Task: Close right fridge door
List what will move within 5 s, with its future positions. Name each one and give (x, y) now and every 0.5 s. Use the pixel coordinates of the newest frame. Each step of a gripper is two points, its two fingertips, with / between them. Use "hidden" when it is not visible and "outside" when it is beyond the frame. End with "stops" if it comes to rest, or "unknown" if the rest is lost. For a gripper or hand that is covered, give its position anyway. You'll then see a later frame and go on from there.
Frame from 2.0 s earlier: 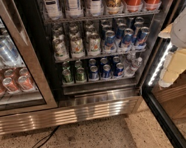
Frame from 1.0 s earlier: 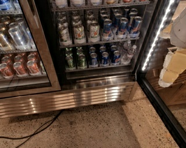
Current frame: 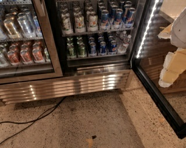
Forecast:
steel-framed glass fridge door: (163, 58) (142, 50) (121, 42) (105, 37) (99, 38) (73, 41) (70, 46) stops
robot gripper: (158, 36)/(162, 86) (158, 36)/(162, 85) (158, 36)/(162, 85) (158, 36)/(162, 85) (159, 36)/(162, 86) (159, 36)/(162, 85) (159, 36)/(162, 86) (157, 42)/(158, 79) (155, 49)/(155, 72) (154, 58)/(154, 64) (154, 60)/(154, 62)

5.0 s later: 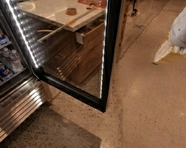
steel-framed glass fridge door: (70, 46) (70, 46) (70, 46) (70, 46) (70, 46) (70, 46) (82, 48) (95, 50) (101, 49) (115, 53) (144, 66)
robot gripper: (154, 60)/(154, 62) (142, 64)/(142, 66) (136, 64)/(136, 67) (132, 63)/(134, 66) (129, 63)/(131, 66) (133, 50)/(134, 53) (136, 53)/(138, 56) (139, 57)/(142, 62) (141, 55)/(144, 58) (141, 52)/(143, 55) (135, 49)/(137, 52)

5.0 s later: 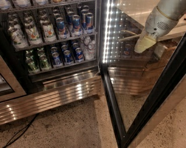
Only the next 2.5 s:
steel-framed glass fridge door: (144, 66) (135, 60) (126, 54) (120, 52) (122, 53) (123, 54)

